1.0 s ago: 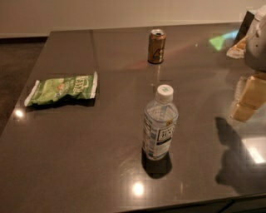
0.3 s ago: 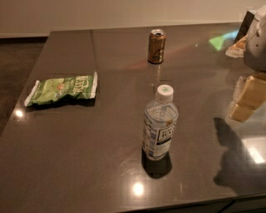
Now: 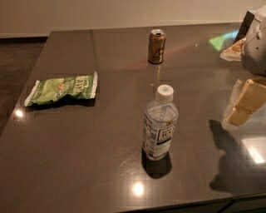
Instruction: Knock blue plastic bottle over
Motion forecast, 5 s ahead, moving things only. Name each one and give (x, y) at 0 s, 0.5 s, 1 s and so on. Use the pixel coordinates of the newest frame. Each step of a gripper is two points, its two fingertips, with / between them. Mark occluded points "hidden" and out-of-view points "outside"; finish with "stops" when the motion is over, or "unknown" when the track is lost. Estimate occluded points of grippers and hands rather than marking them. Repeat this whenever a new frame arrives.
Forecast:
clear plastic bottle with blue label: (160, 124) (160, 124) (160, 124) (160, 124) (160, 124) (159, 121) (162, 112) (168, 101) (174, 90) (174, 91) (171, 94)
robot gripper: (225, 126)/(221, 57) (205, 138)/(201, 66) (187, 146)/(185, 74) (174, 150)/(174, 79) (164, 153)/(165, 83) (153, 138)/(161, 94) (154, 126)/(162, 93) (160, 115)/(165, 85) (166, 104)/(168, 77) (167, 105)/(168, 79) (164, 108)/(165, 82)

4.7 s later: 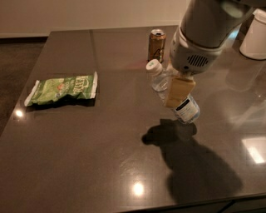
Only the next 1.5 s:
clear plastic bottle with blue label: (174, 92) (170, 95) (166, 98) hidden
robot gripper: (166, 106)/(167, 80) (163, 109)/(164, 83) (160, 112)/(162, 87) (161, 132)/(163, 77)

